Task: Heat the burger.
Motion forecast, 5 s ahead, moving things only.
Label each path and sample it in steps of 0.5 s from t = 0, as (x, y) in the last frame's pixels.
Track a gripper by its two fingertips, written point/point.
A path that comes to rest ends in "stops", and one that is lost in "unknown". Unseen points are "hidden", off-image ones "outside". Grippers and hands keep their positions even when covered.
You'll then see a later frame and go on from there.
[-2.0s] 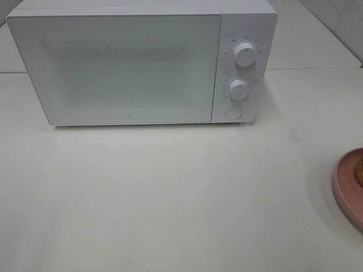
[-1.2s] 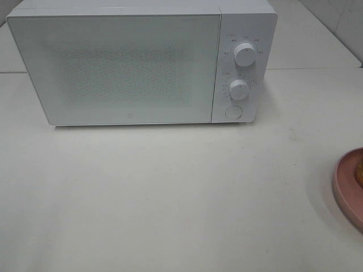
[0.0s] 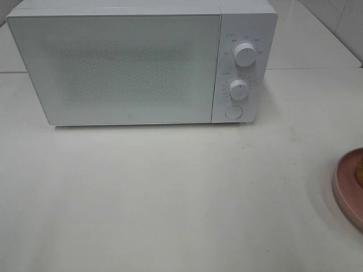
black robot gripper: outside outside outside outside outside (245, 103)/(253, 105) (248, 100)/(255, 102) (259, 106)/(260, 113) (254, 134)/(256, 141) (249, 131)/(250, 138) (245, 120)/(245, 126)

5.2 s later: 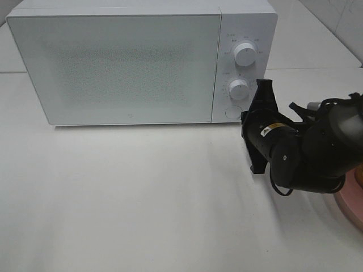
white microwave door: (122, 70) (122, 70) (122, 70) (122, 70) (117, 80) (110, 96) (74, 120) (40, 142) stops
black robot gripper: (243, 113)/(244, 119) (233, 109)/(234, 114) (232, 109)/(233, 114) (231, 109)/(232, 114) (231, 109)/(231, 114) (230, 109)/(231, 113) (231, 108)/(231, 113) (231, 107)/(231, 112) (229, 117)/(230, 122) (225, 138)/(229, 141) (235, 167)/(243, 168)

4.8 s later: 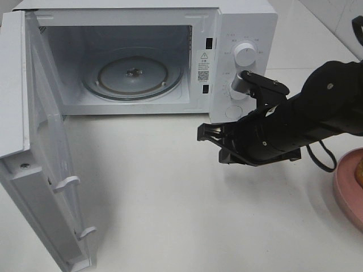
black robot gripper: (221, 158)/(228, 160) (255, 181)/(264, 181) (310, 191)/(323, 189) (319, 188)/(342, 188) (337, 196)/(359, 192) (330, 203)/(353, 192) (323, 210)/(346, 192) (320, 215)/(343, 193) (322, 218)/(345, 196) (335, 215)/(348, 199) (343, 217)/(350, 204)

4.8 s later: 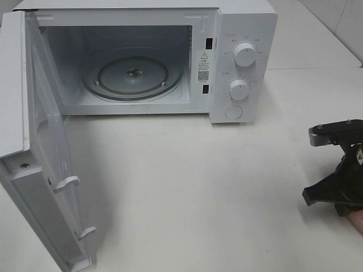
pink plate: (354, 190) (357, 190) (353, 178) (342, 177) (326, 171) (311, 169) (293, 167) (258, 165) (224, 163) (209, 158) (212, 151)
burger: hidden hidden (360, 142) (342, 144) (324, 140) (303, 141) (277, 143) (236, 144) (197, 144) (181, 141) (185, 135)
black robot gripper: (342, 214)/(349, 201) (345, 222)/(351, 208) (345, 211)/(349, 199) (342, 209)/(346, 197) (342, 195)/(345, 181) (335, 180)/(338, 166) (322, 169)/(325, 155) (288, 165)/(289, 152) (256, 161)/(254, 148) (242, 153)/(240, 140) (246, 137)/(243, 124)

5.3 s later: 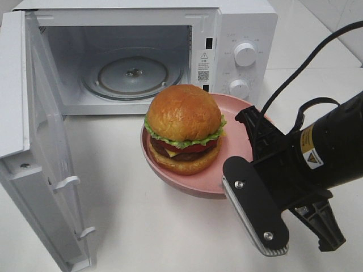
pink plate: (210, 146) (200, 128) (182, 115) (161, 105) (142, 100) (134, 93) (132, 82) (128, 77) (130, 73) (134, 67) (134, 66)
burger: (184, 129) (178, 113) (158, 100) (139, 90) (123, 86) (116, 77) (112, 65) (108, 59) (112, 56) (118, 52) (119, 51)
black robot gripper: (247, 125)/(244, 112) (240, 109)/(237, 96) (215, 96)/(212, 84) (189, 86)/(186, 75) (167, 80)/(165, 69) (156, 78)/(155, 67) (151, 76)/(150, 66) (145, 73)/(144, 63) (146, 71)/(145, 62) (149, 69)/(149, 61) (149, 69)/(149, 60)

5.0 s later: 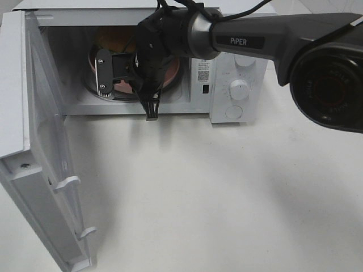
black robot gripper: (149, 69)/(149, 60) (148, 71)/(148, 60) (139, 101)/(150, 51) (138, 108)/(147, 39) (149, 115)/(168, 38) (168, 120)/(215, 37) (233, 153)/(267, 96) (292, 170)/(332, 116) outside outside outside

